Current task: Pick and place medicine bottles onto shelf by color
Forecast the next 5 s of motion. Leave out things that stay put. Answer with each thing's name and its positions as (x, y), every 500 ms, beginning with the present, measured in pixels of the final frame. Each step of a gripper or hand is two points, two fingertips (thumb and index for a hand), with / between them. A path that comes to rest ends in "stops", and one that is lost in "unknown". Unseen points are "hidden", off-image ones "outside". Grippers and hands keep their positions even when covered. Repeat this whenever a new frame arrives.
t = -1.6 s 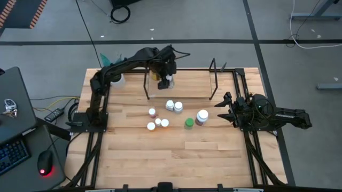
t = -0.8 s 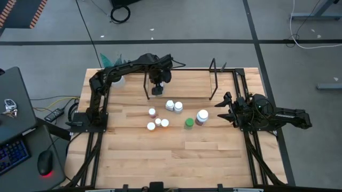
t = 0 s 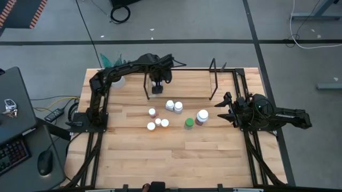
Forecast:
robot's left gripper: (160, 79)/(160, 91) (165, 73)/(166, 85) (161, 73)/(162, 80) (151, 80)/(152, 85) (141, 89)/(141, 92) (139, 95)/(140, 97) (140, 101)/(140, 103) (137, 101)/(137, 101) stops
robot's right gripper: (217, 115)/(214, 106) (217, 115)/(214, 106) (217, 115)/(214, 106) (217, 115)/(214, 106) (217, 115)/(214, 106) (217, 115)/(214, 106) (217, 115)/(214, 106) (218, 115)/(215, 106) (219, 112)/(216, 102) (220, 106)/(217, 98) (219, 101)/(218, 93)

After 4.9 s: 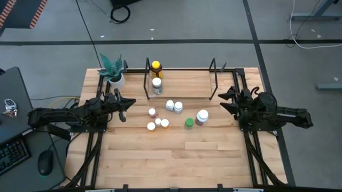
large white bottle with maroon label: (201, 117) (201, 117) (201, 117) (201, 117) (201, 117) (201, 117) (201, 117) (201, 117) (199, 117) (199, 115) (197, 105)
robot's right gripper: (220, 102)/(218, 95) (215, 98)/(215, 90) (212, 96)/(212, 88) (202, 104)/(202, 96) (198, 112)/(200, 103) (201, 120)/(203, 109) (203, 123)/(205, 112) (203, 121)/(204, 112) (201, 119)/(203, 111) (202, 117)/(204, 110) (203, 112)/(205, 105)

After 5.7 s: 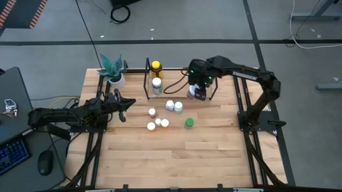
large white bottle with maroon label: (193, 91) (190, 84) (194, 75) (198, 71) (200, 70) (202, 71) stops
human hand: outside outside (223, 183)/(228, 177) (227, 181)/(232, 174) (231, 179)/(235, 171) (232, 179)/(237, 171) (233, 179)/(238, 170) (233, 180)/(239, 170) (234, 183)/(240, 174) (223, 189)/(228, 183) outside
robot's right gripper: (197, 94)/(198, 86) (191, 83)/(192, 76) (196, 76)/(197, 69) (201, 71)/(202, 65) (203, 70)/(205, 64) (205, 73)/(207, 66) (206, 73)/(209, 64) (205, 74)/(208, 64) (205, 71)/(209, 61) (194, 75)/(197, 63) (183, 82)/(187, 71)

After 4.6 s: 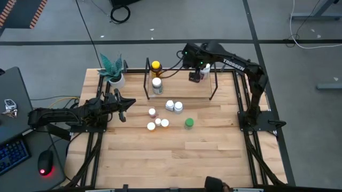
round white bottle: (178, 108) (178, 108) (178, 108) (178, 108) (178, 108) (178, 108) (178, 108) (178, 108) (178, 104) (173, 87) (172, 75)
human hand: (221, 190)/(225, 185) outside outside outside outside outside outside outside outside outside (192, 187)/(197, 180)
robot's right gripper: (192, 76)/(195, 65) (181, 83)/(185, 72) (170, 88)/(174, 77) (169, 102)/(173, 90) (172, 111)/(175, 99) (175, 110)/(177, 99) (176, 111)/(178, 101) (178, 109)/(179, 102) (178, 105)/(179, 98) (173, 88)/(175, 81) (172, 75)/(174, 69)

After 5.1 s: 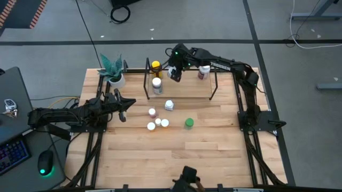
human hand: (192, 187)/(197, 180) (189, 181)/(194, 174) (189, 180)/(193, 173) (189, 182)/(194, 175) outside outside outside outside outside outside outside
robot's right gripper: (171, 73)/(174, 67) (169, 74)/(171, 68) (169, 74)/(172, 68) (169, 75)/(172, 67) (170, 78)/(173, 68) (167, 85)/(170, 74) (164, 95)/(166, 83) (163, 105)/(164, 93) (160, 109)/(161, 97) (163, 112)/(164, 101) (167, 108)/(168, 99)

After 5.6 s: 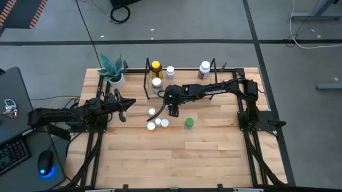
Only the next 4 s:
square white bottle: (169, 106) (169, 103) (169, 92) (171, 86) (170, 86) (170, 87) (170, 87) (170, 87) hidden
robot's right gripper: (168, 107)/(169, 100) (167, 105)/(168, 98) (167, 94)/(169, 87) (169, 86)/(172, 80) (169, 86)/(171, 81) (168, 87)/(171, 80) (168, 87)/(170, 80) (162, 90)/(164, 83) (159, 105)/(159, 97)

